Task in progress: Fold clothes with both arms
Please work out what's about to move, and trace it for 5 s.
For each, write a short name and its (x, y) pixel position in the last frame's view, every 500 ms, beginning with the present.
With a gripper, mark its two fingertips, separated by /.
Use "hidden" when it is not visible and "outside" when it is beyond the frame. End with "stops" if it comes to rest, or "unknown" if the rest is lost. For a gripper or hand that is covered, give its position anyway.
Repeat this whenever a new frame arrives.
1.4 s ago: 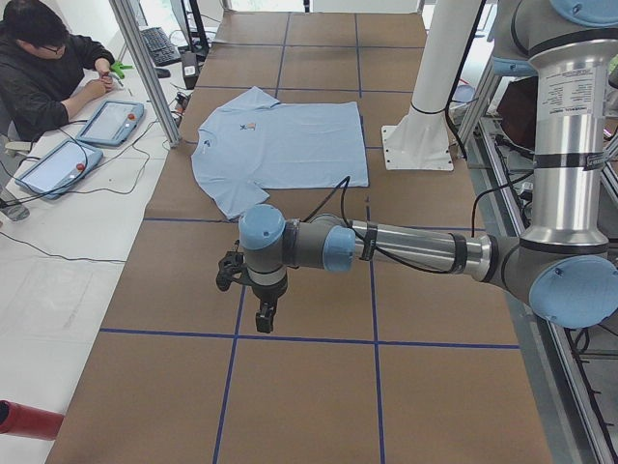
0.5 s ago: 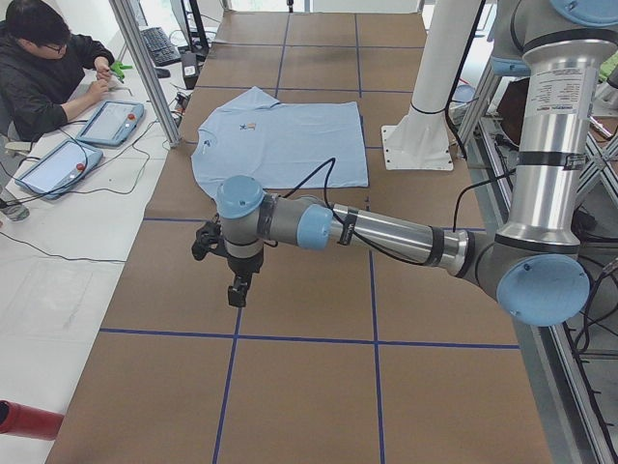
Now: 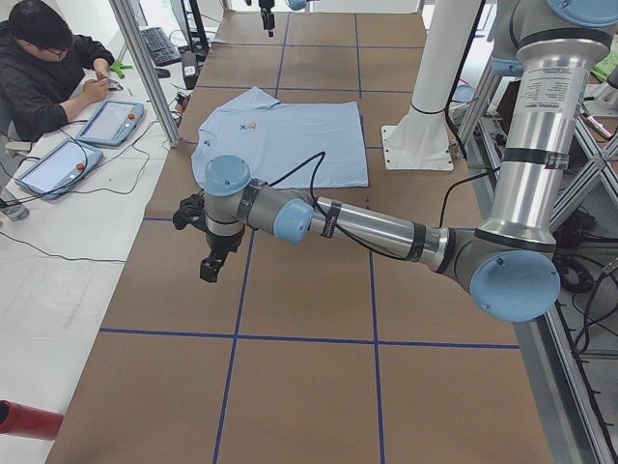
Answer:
robot's left gripper: (213, 279)/(232, 253) (203, 284)/(225, 258) (201, 281)/(223, 256) (201, 280)/(222, 254) (201, 280)/(222, 254) (200, 279)/(221, 253) (201, 281)/(221, 255) (201, 282)/(221, 256) (198, 280)/(219, 254) (197, 277)/(216, 251) (202, 235)/(215, 210)
robot's right gripper: (272, 38)/(267, 32) (260, 71)/(257, 63) (256, 87)/(253, 78) (257, 91)/(254, 83) (257, 92)/(255, 86) (256, 90)/(255, 89) (253, 89)/(253, 89) (245, 99)/(245, 99) (231, 115)/(231, 115) (231, 121)/(228, 111) (237, 111)/(236, 98)

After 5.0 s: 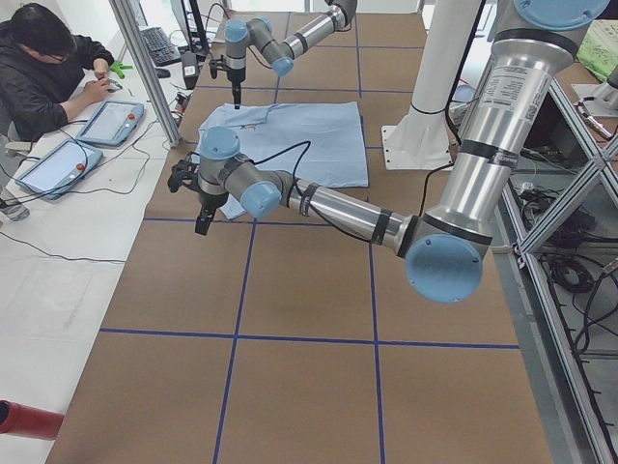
robot's left gripper: (204, 231)/(215, 207) (221, 211)/(225, 190) (226, 219)/(227, 199) (228, 223)/(229, 205) (227, 217)/(228, 211) (226, 200)/(226, 199) (232, 156)/(232, 156) (231, 152)/(230, 148) (232, 150)/(231, 134) (252, 159)/(251, 140) (277, 169)/(279, 149)
robot's right gripper: (239, 108)/(237, 95) (252, 83)/(254, 73) (259, 76)/(262, 66) (260, 78)/(263, 68) (261, 80)/(264, 70) (261, 81)/(265, 70) (262, 81)/(266, 71) (262, 82)/(266, 72) (263, 84)/(267, 74) (283, 92)/(285, 81) (321, 98)/(323, 88)

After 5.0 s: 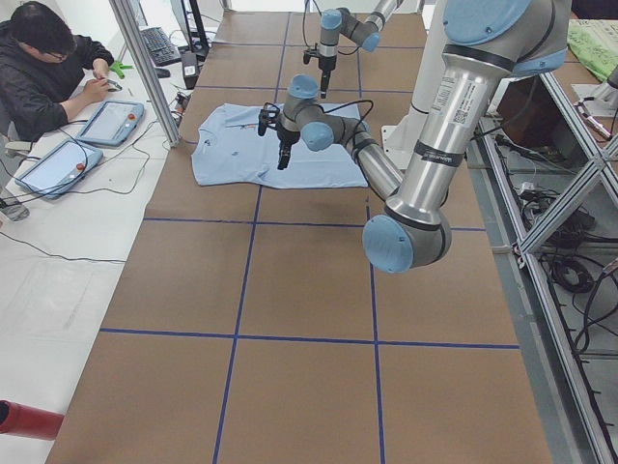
robot's left gripper: (280, 169)/(282, 149) (293, 167)/(295, 147) (293, 167)/(296, 147) (293, 167)/(296, 147) (293, 167)/(296, 146) (293, 166)/(296, 146) (297, 168)/(298, 147) (338, 171)/(333, 152) (364, 183)/(357, 166) (367, 191)/(360, 175) (370, 194)/(363, 179)
robot's right gripper: (324, 99)/(326, 89) (345, 106)/(346, 96) (351, 105)/(351, 96) (353, 108)/(353, 99) (354, 109)/(354, 102) (355, 107)/(355, 105) (354, 105)/(354, 104) (354, 99)/(354, 98) stops

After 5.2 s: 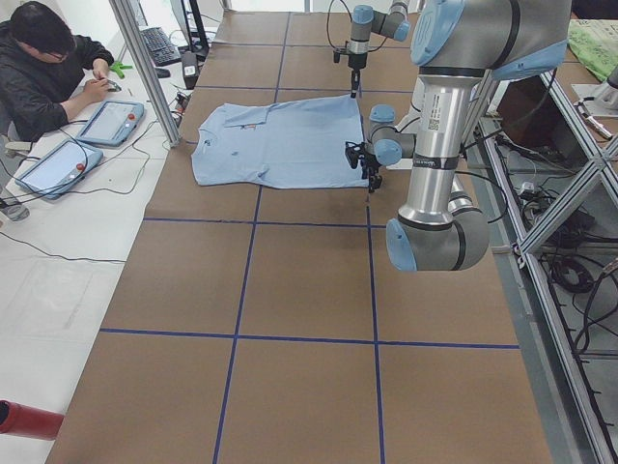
light blue t-shirt: (282, 144) (282, 144) (283, 144) (285, 144) (294, 142) (300, 142) (302, 143) (303, 145) (301, 146) (293, 146) (289, 146)
robot's left gripper: (370, 193)/(364, 180) (369, 189)/(365, 181) (366, 185)/(365, 182) (365, 176)/(365, 175) (374, 161)/(374, 160) (395, 151)/(395, 151) (408, 145)/(408, 144) (384, 150)/(384, 149) (351, 152)/(351, 152) (308, 159)/(308, 158) (273, 170)/(273, 169)
robot's right gripper: (353, 98)/(353, 98) (353, 98)/(353, 98) (353, 98)/(353, 98) (353, 97)/(353, 97) (360, 90)/(360, 90) (384, 80)/(384, 80) (387, 79)/(387, 79) (354, 79)/(354, 79) (321, 80)/(321, 80) (289, 83)/(289, 83) (263, 86)/(263, 86)

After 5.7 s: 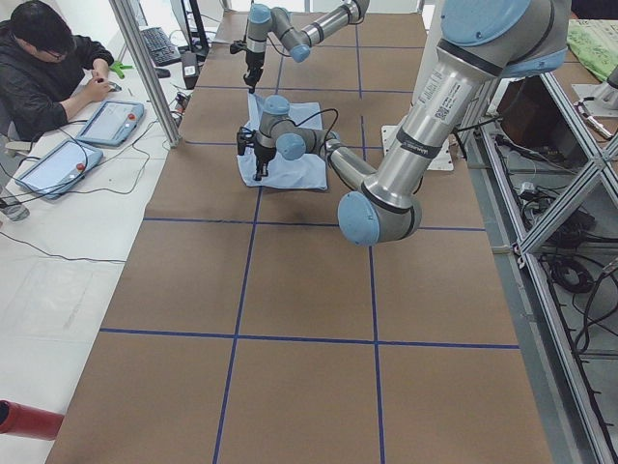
light blue t-shirt: (283, 146) (282, 147) (282, 147) (282, 147) (282, 147) (282, 147) (282, 147) (282, 147) (283, 146) (284, 146) (304, 137)
robot's left gripper: (258, 180)/(258, 180) (256, 177)/(256, 177) (253, 178)/(253, 178) (252, 176)/(252, 174) (253, 178)/(252, 163) (254, 172)/(252, 155) (256, 169)/(253, 152) (256, 168)/(254, 150) (256, 165)/(254, 148) (257, 163)/(254, 145) (258, 160)/(256, 142)
robot's right gripper: (252, 94)/(252, 93) (253, 93)/(253, 93) (253, 94)/(253, 93) (255, 96)/(256, 96) (257, 97)/(262, 92) (280, 96)/(286, 90) (305, 105)/(309, 98) (311, 109)/(315, 102) (314, 110)/(316, 105) (321, 103)/(321, 103) (346, 98)/(346, 98)

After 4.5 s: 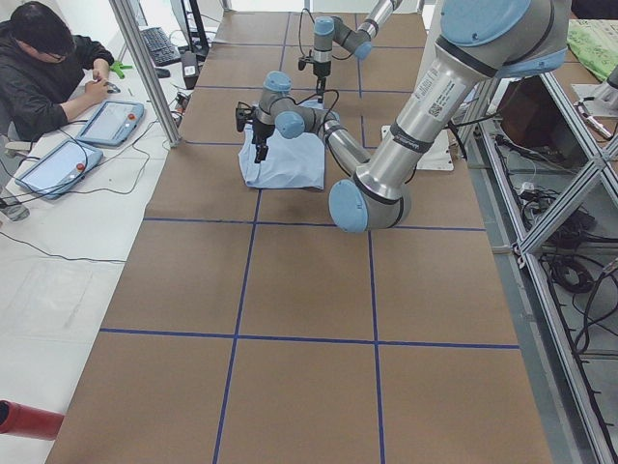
light blue t-shirt: (284, 146) (305, 136) (320, 130) (326, 129) (331, 129) (331, 129) (330, 129) (328, 129) (325, 129) (308, 133) (291, 137)
robot's left gripper: (257, 163)/(254, 145) (258, 160)/(256, 142) (261, 160)/(258, 142) (274, 159)/(271, 141) (314, 164)/(307, 147) (336, 172)/(325, 157) (338, 174)/(328, 162) (333, 169)/(332, 168) (317, 165)/(317, 164) (271, 164)/(270, 164) (230, 161)/(230, 160)
robot's right gripper: (321, 103)/(321, 103) (347, 98)/(347, 98) (378, 97)/(378, 97) (386, 95)/(385, 93) (363, 88)/(364, 82) (350, 87)/(352, 81) (348, 88)/(350, 82) (347, 88)/(350, 82) (346, 88)/(349, 82) (344, 88)/(347, 82) (340, 89)/(344, 82)

